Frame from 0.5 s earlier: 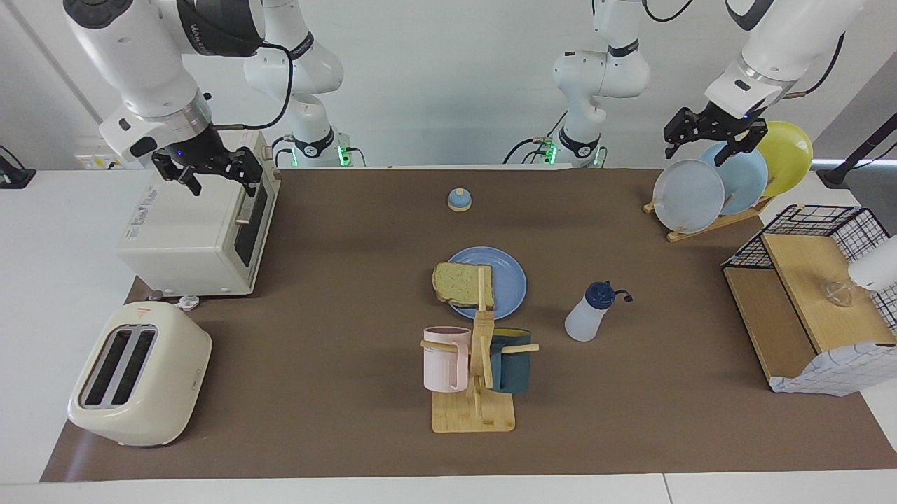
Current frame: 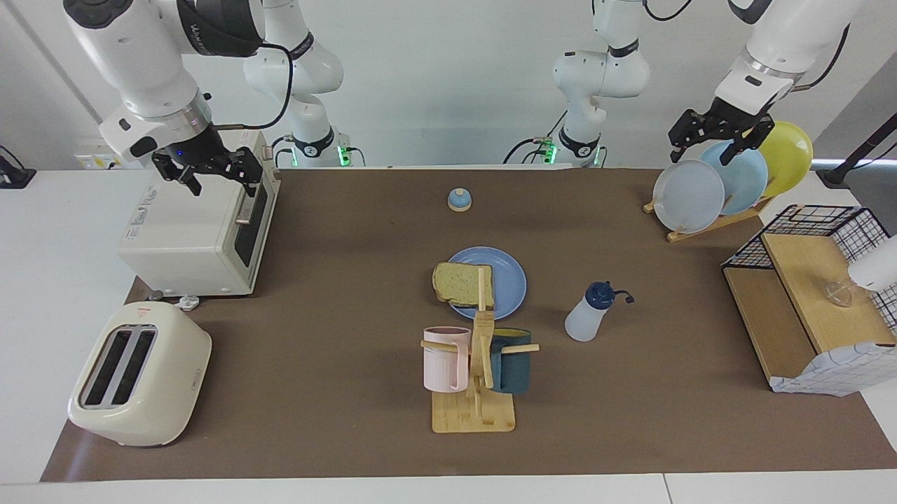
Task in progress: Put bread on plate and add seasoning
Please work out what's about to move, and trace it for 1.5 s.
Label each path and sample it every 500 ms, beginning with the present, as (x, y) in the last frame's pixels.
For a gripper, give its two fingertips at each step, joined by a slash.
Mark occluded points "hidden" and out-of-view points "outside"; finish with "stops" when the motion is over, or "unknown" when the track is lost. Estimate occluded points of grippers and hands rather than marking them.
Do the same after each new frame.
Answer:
robot's left gripper: (678, 158)/(724, 160) (688, 165)/(738, 165) (684, 180)/(732, 180) (679, 184)/(726, 184)

